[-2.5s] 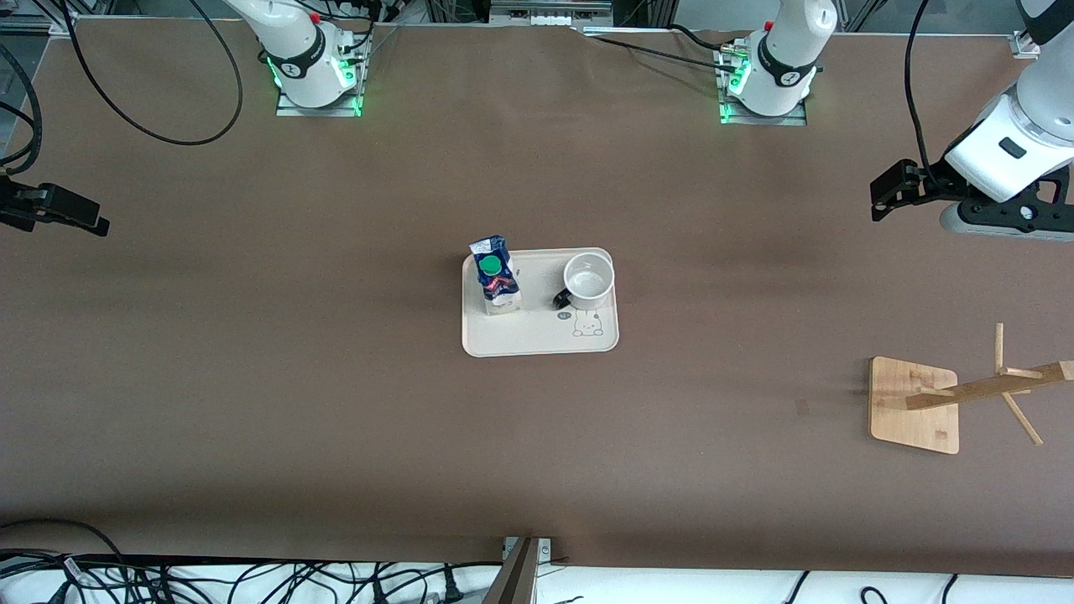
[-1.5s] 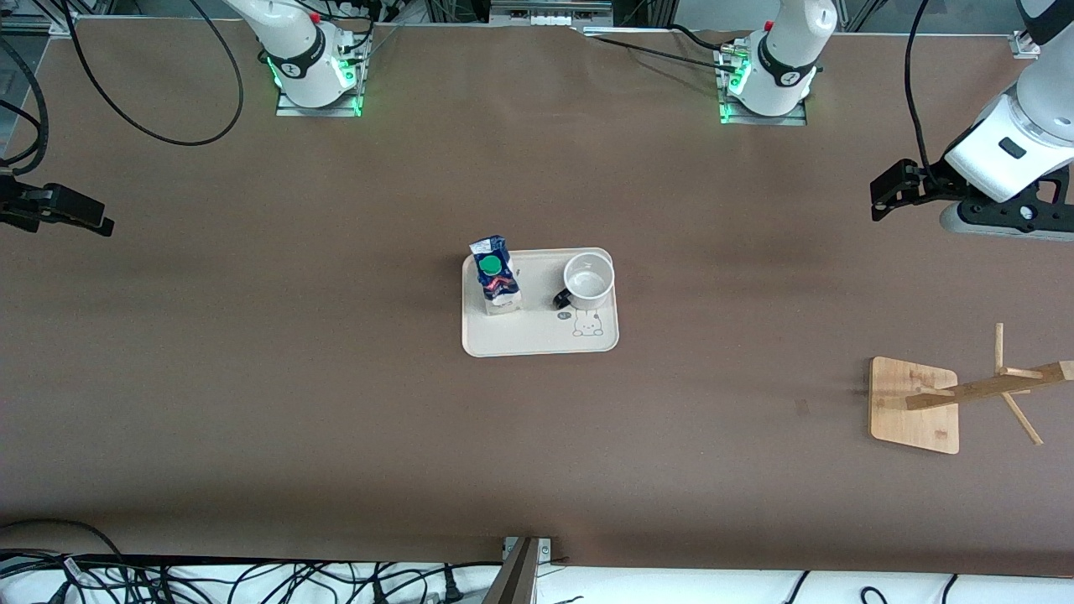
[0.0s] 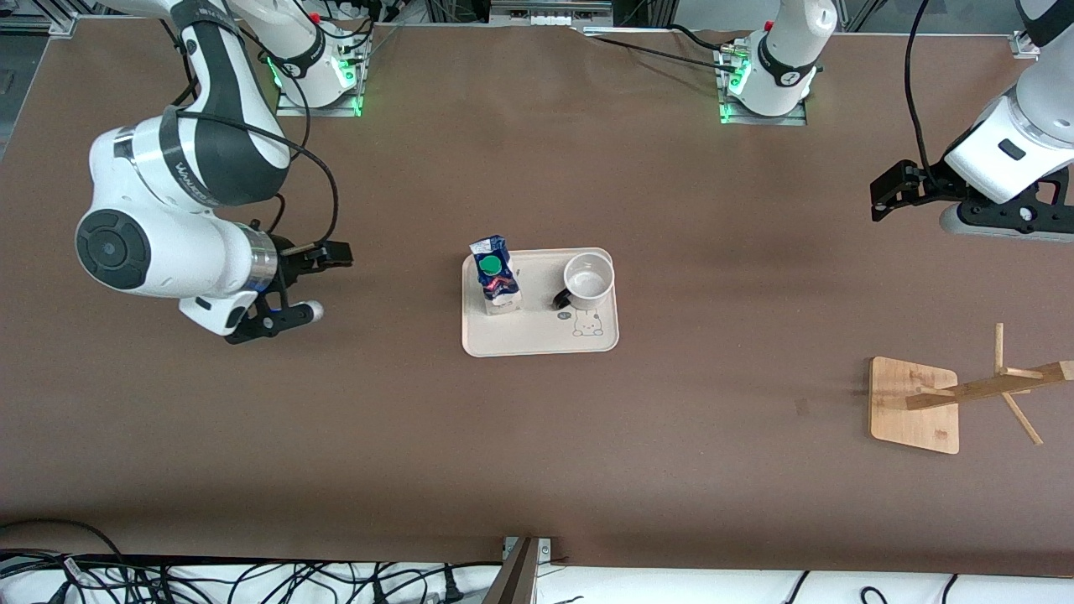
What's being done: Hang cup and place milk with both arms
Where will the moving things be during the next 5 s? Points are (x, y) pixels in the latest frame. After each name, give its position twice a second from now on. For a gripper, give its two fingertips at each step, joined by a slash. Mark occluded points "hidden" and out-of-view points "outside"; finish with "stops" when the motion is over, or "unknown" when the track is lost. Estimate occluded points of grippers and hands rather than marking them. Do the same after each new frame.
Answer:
robot's left gripper: (877, 215)/(946, 221) (866, 214)/(936, 220) (860, 209)/(930, 216) (860, 209)/(929, 216) (860, 209)/(929, 216) (854, 208)/(923, 216) (850, 206)/(919, 215) (849, 206)/(918, 215) (856, 208)/(925, 216) stops
robot's right gripper: (293, 276)/(344, 261) (350, 286)/(399, 267) (407, 282)/(453, 260) (441, 266)/(486, 239) (441, 267)/(486, 241) (463, 264)/(509, 242) (467, 273)/(513, 255) (467, 275)/(513, 257) (480, 273)/(504, 263) stops

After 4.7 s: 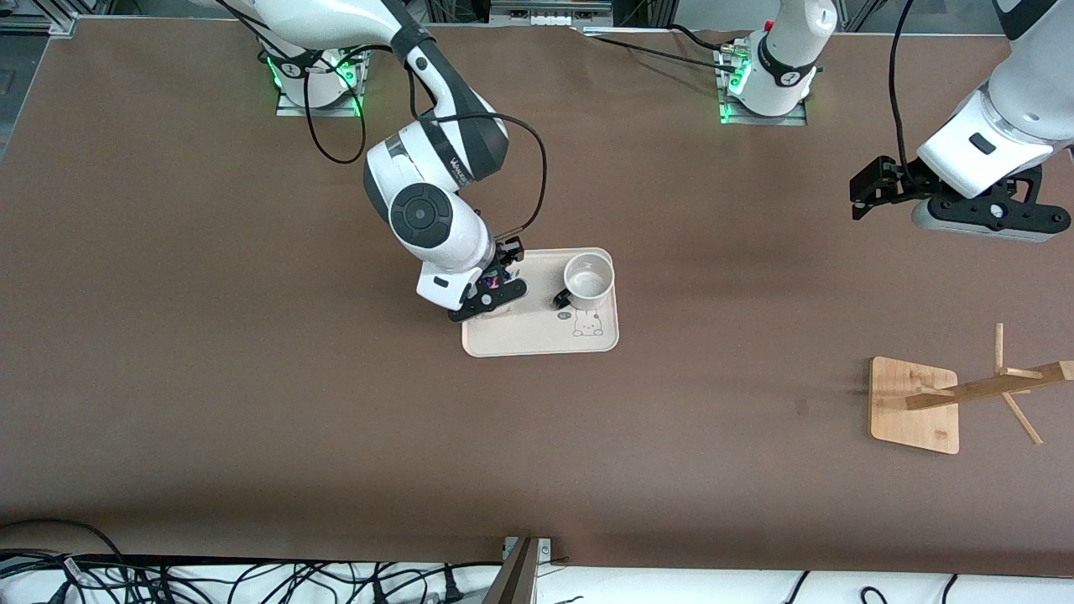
blue and white milk carton: (495, 275) (471, 282) (349, 291) (285, 300) (265, 305) (270, 304) (278, 300) stops
white smiley mug: (587, 280) (587, 280) (587, 280) (587, 280) (587, 280) (587, 280) (587, 280) (587, 280) (589, 280) (587, 283) (667, 295)
robot's left gripper: (857, 214)/(927, 223) (856, 214)/(926, 223) (856, 214)/(926, 223) (844, 209)/(914, 219) (770, 179)/(835, 199) (664, 199)/(716, 228) (606, 242)/(646, 274) (562, 236)/(588, 270) (576, 250)/(587, 266) (576, 261)/(578, 263) (611, 266)/(615, 268)
robot's right gripper: (486, 273)/(501, 267) (472, 268)/(488, 262) (336, 276)/(354, 271) (266, 293)/(284, 291) (243, 303)/(259, 304) (248, 309)/(263, 311) (265, 300)/(281, 301) (243, 298)/(287, 300) (192, 279)/(242, 279) (157, 261)/(213, 259) (150, 263)/(208, 260)

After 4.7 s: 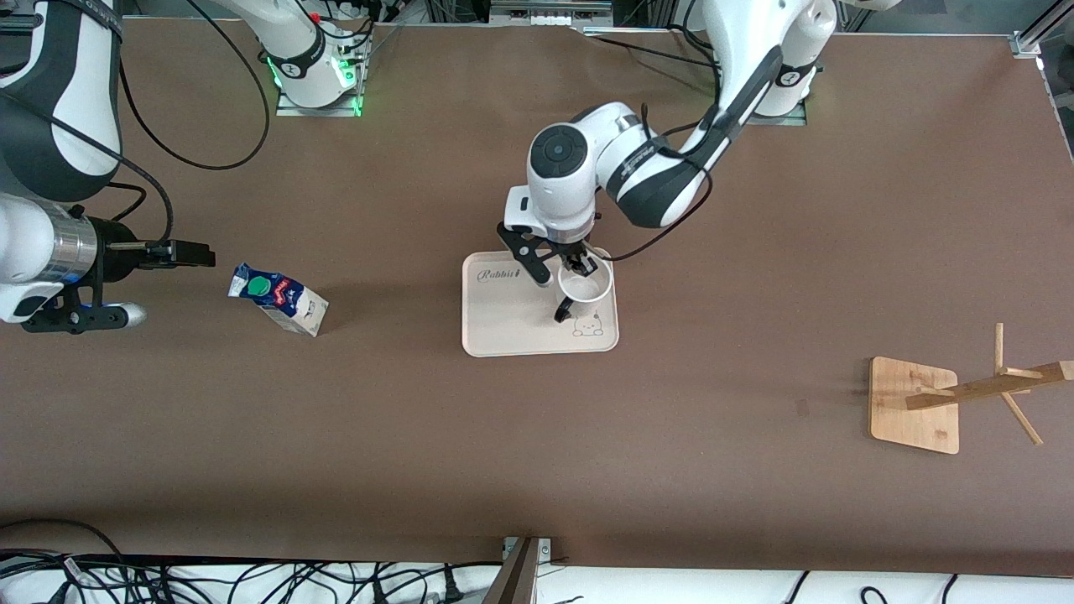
white smiley mug: (584, 285) (725, 303) (845, 338) (930, 352) (971, 346) (982, 352) (983, 363) (983, 368) (982, 372) (980, 375) (982, 383)
robot's left gripper: (569, 262)/(571, 265) (684, 282)/(688, 284) (852, 331)/(857, 331) (914, 332)/(918, 332) (966, 320)/(971, 321) (944, 309)/(978, 314) (936, 294)/(1002, 299) (905, 276)/(971, 273) (918, 231)/(983, 229) (919, 233)/(987, 233) (911, 235)/(978, 238)
robot's right gripper: (153, 262)/(210, 260) (139, 262)/(200, 259) (144, 256)/(207, 252) (154, 255)/(218, 250) (127, 254)/(193, 252) (43, 235)/(105, 240) (39, 234)/(98, 239) (65, 252)/(133, 250) stops

